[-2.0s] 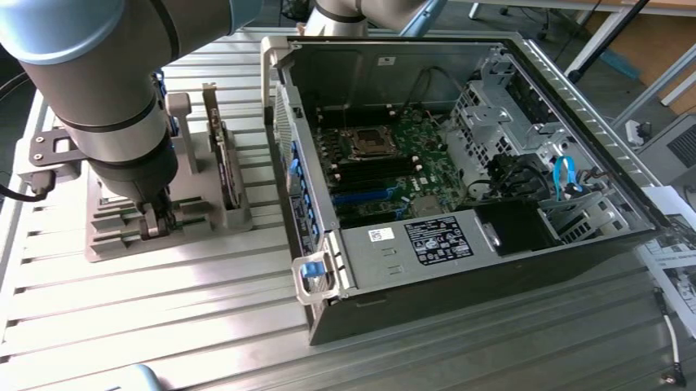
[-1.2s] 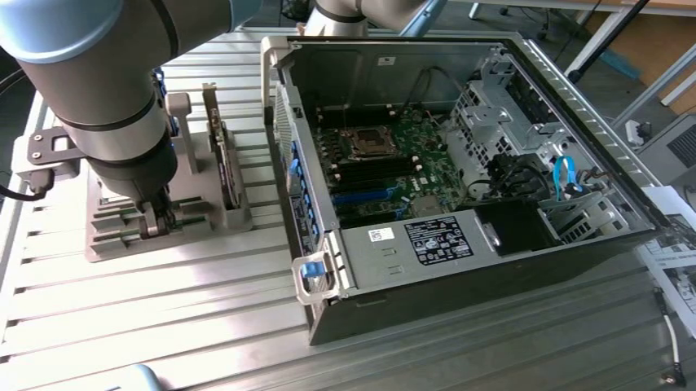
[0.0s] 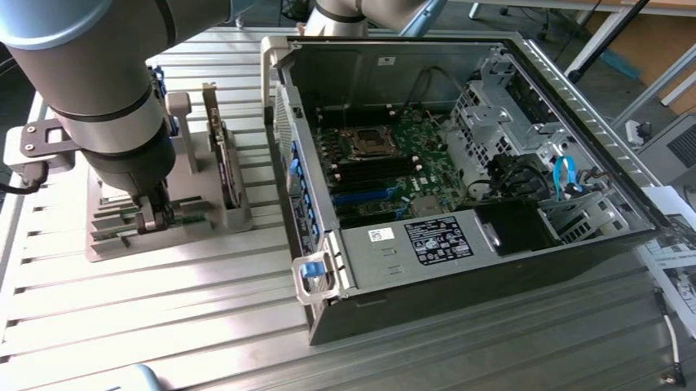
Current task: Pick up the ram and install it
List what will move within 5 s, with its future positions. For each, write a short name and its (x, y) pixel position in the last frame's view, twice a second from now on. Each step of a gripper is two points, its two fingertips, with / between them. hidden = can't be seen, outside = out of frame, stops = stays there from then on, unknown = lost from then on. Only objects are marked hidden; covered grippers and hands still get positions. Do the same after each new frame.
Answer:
green RAM stick: (148, 228) (147, 224) (147, 220) (145, 216) (142, 212) (138, 207) (134, 203) (130, 196) (125, 188) (121, 181) (116, 173)
gripper: (162, 219)/(163, 221) (161, 216)/(161, 217) (159, 212)/(160, 213) (158, 208)/(158, 210) (156, 204)/(156, 205) (154, 198)/(154, 200) (151, 192)/(152, 194) (148, 185)/(149, 187) (145, 177)/(145, 179) (142, 170)/(143, 172) (139, 161)/(139, 163)

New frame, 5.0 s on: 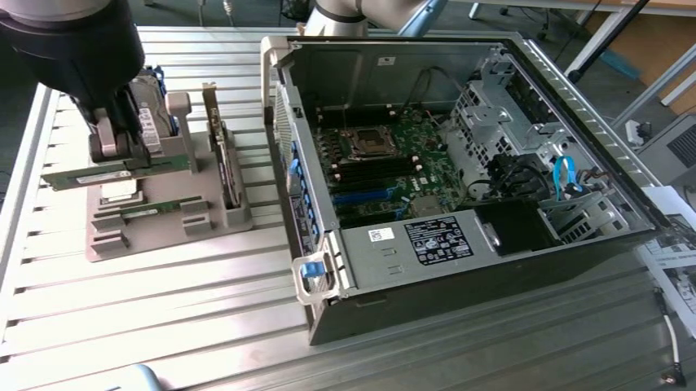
green RAM stick: (116, 173) (113, 166) (108, 158) (102, 149) (99, 142) (98, 141) (101, 141) (107, 141) (125, 140) (146, 138) (166, 137)
gripper: (139, 161)/(139, 163) (135, 153)/(136, 154) (132, 144)/(132, 145) (128, 135)/(128, 137) (125, 128)/(125, 129) (125, 127)/(125, 129) (125, 127)/(125, 129) (132, 127)/(132, 128) (147, 126)/(147, 127) (171, 125)/(172, 126) (191, 123)/(192, 125)

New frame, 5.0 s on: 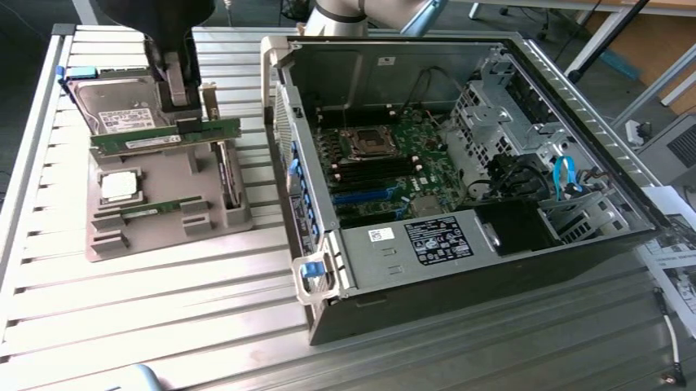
green RAM stick: (166, 137) (185, 135) (204, 134) (221, 134) (241, 132) (260, 131) (274, 130) (289, 128) (304, 127) (320, 126) (333, 125)
gripper: (191, 123)/(192, 125) (209, 123)/(209, 124) (226, 122)/(227, 123) (243, 121)/(244, 122) (261, 120)/(261, 121) (279, 119)/(280, 120) (295, 118)/(295, 120) (310, 118)/(311, 119) (327, 117)/(327, 118) (340, 116)/(341, 117) (353, 115)/(354, 116)

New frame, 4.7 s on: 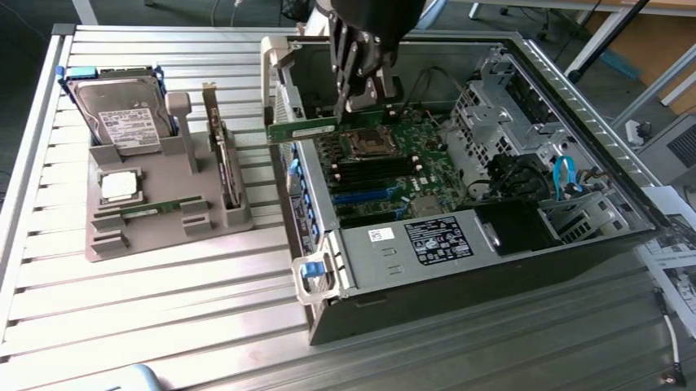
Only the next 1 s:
green RAM stick: (326, 126) (338, 125) (350, 124)
gripper: (346, 116)/(347, 117) (358, 115)/(359, 116) (368, 115)/(368, 116)

